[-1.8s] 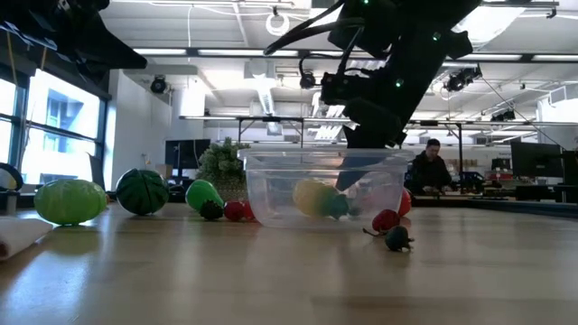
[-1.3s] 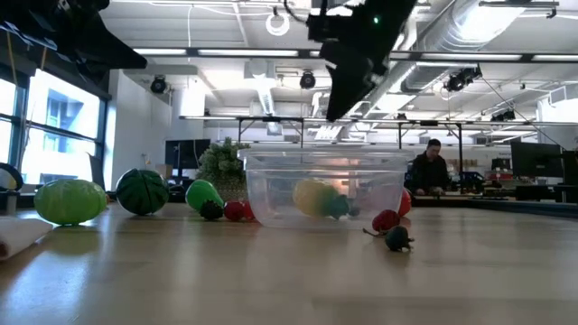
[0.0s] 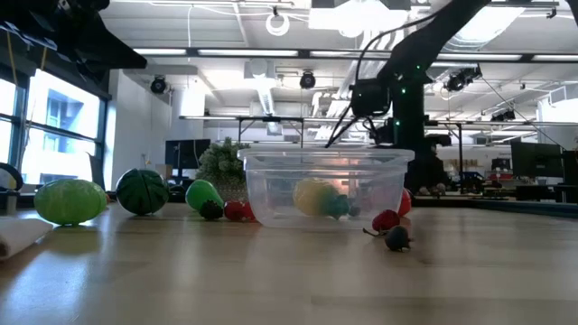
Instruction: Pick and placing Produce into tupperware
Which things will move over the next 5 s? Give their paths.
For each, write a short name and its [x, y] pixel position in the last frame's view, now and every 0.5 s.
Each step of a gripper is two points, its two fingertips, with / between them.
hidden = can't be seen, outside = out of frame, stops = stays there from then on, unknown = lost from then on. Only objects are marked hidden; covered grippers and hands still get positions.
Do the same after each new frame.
robot's right gripper: [404, 188]/[414, 185] [385, 185]/[396, 184] [378, 183]/[389, 182] [379, 182]/[390, 181] [388, 194]/[399, 193] [377, 195]/[388, 195] [378, 198]/[389, 199] [378, 197]/[390, 199] [375, 198]/[387, 199] [380, 200]/[395, 201] [378, 201]/[404, 202]

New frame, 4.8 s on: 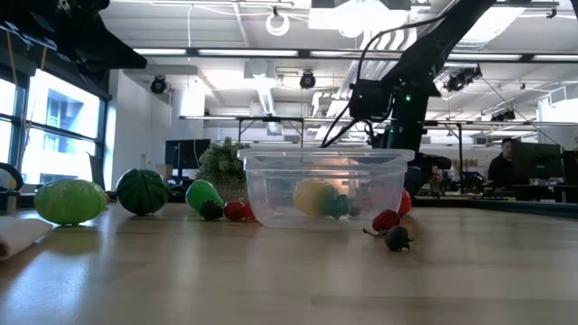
small red toy fruit: [367, 203] [367, 203] [367, 203] [367, 203] [355, 170] [335, 116] [315, 61] [298, 133] [296, 165] [297, 175] [298, 181]
robot's right gripper: [380, 201]/[404, 203] [380, 205]/[406, 205] [377, 208]/[398, 208] [381, 208]/[395, 209] [380, 208]/[392, 208] [363, 176]/[374, 179] [306, 56]/[308, 66] [289, 135]/[293, 140] [285, 167]/[289, 170] [288, 180]/[292, 182] [293, 185]/[297, 187]

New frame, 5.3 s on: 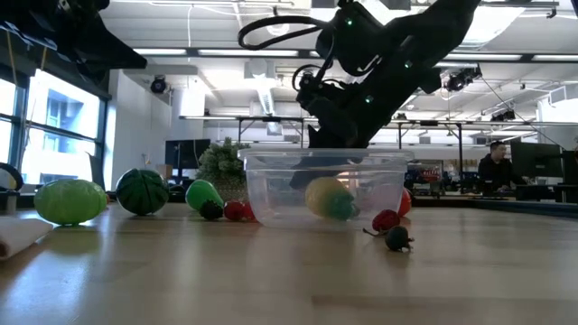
clear plastic container: [325, 188] [326, 188] [329, 188] [330, 188] [330, 188] [330, 188] [330, 188] [330, 188] [330, 188] [334, 172] [334, 169]
yellow toy pineapple: [330, 199] [330, 199] [331, 199] [331, 199] [331, 199] [331, 199] [331, 199] [331, 199] [331, 199] [335, 191] [350, 193]
small red toy fruit: [299, 185] [300, 198] [290, 204] [282, 204] [280, 204] [280, 204] [279, 204] [279, 204] [279, 204] [278, 183] [278, 182]
robot's right gripper: [293, 185]/[298, 186] [293, 185]/[299, 187] [287, 178]/[295, 180] [315, 105]/[327, 114] [390, 144]/[411, 149] [382, 171]/[402, 175] [381, 175]/[411, 178] [375, 187]/[409, 190] [375, 194]/[409, 195] [377, 202]/[411, 202] [374, 202]/[408, 202]

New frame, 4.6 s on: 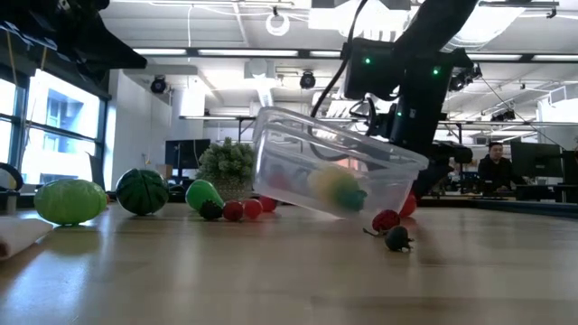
clear plastic container: [335, 168] [334, 170] [323, 186] stops
yellow toy pineapple: [336, 190] [354, 194] [348, 200] stops
small red toy fruit: [277, 178] [279, 184] [264, 204] stops
robot's right gripper: [376, 202]/[410, 202] [374, 201]/[408, 202] [373, 192]/[407, 194] [394, 167]/[412, 163] [399, 166]/[413, 158] [421, 178]/[430, 179] [415, 194]/[421, 195] [404, 209]/[411, 207] [389, 215]/[396, 210] [386, 212]/[393, 208] [385, 211]/[392, 207]

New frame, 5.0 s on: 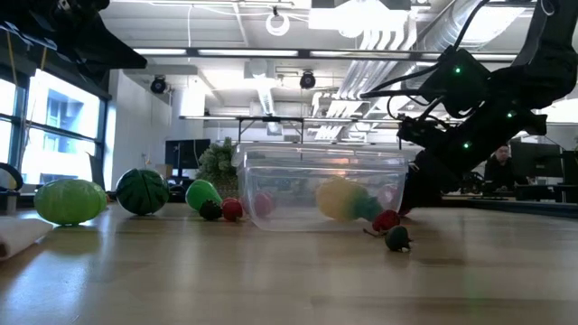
large round red toy fruit: [395, 201] [395, 201] [396, 185] [374, 112] [329, 93] [303, 117] [301, 144] [298, 171] [294, 191] stops
robot's right gripper: [385, 211]/[392, 207] [385, 210]/[392, 207] [383, 193]/[391, 190] [372, 112]/[377, 120] [322, 88]/[324, 96] [295, 149]/[298, 153] [297, 179]/[302, 182] [297, 188]/[301, 190] [295, 187]/[299, 189] [292, 181]/[296, 183] [310, 118]/[315, 118]

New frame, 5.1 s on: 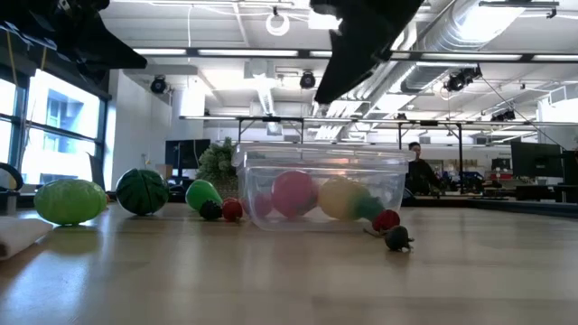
robot's right gripper: [317, 104]/[324, 104] [363, 133]/[375, 139] [371, 179]/[388, 179] [375, 200]/[388, 197] [386, 193]/[391, 192] [374, 205]/[378, 204] [356, 212]/[361, 210] [358, 215]/[362, 213] [359, 215]/[362, 214] [359, 215]/[362, 214] [355, 197]/[358, 197]

